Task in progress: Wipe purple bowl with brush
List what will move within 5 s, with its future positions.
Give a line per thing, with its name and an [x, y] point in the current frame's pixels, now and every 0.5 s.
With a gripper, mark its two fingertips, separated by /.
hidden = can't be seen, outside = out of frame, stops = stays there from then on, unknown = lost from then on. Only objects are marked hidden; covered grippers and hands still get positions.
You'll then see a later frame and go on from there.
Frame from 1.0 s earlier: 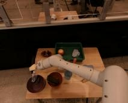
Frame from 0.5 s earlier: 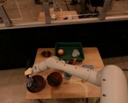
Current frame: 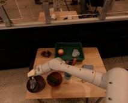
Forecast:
black-handled brush: [33, 78] [37, 74] [34, 71] [32, 72] [36, 73] [39, 72] [35, 72] [30, 73] [30, 76] [31, 75] [31, 73]
purple bowl: [36, 84] [36, 84] [36, 83] [37, 82] [37, 82] [37, 82] [37, 82] [37, 82] [37, 82] [37, 81] [37, 80]
robot's right gripper: [29, 76]/[28, 76] [34, 73]/[33, 73] [30, 69]/[30, 69] [27, 72]/[26, 72] [31, 74]/[31, 74] [36, 71]/[35, 71] [32, 70]/[31, 70] [27, 71]/[26, 72] [27, 75]/[26, 76] [33, 74]/[33, 74] [33, 68]/[33, 68]

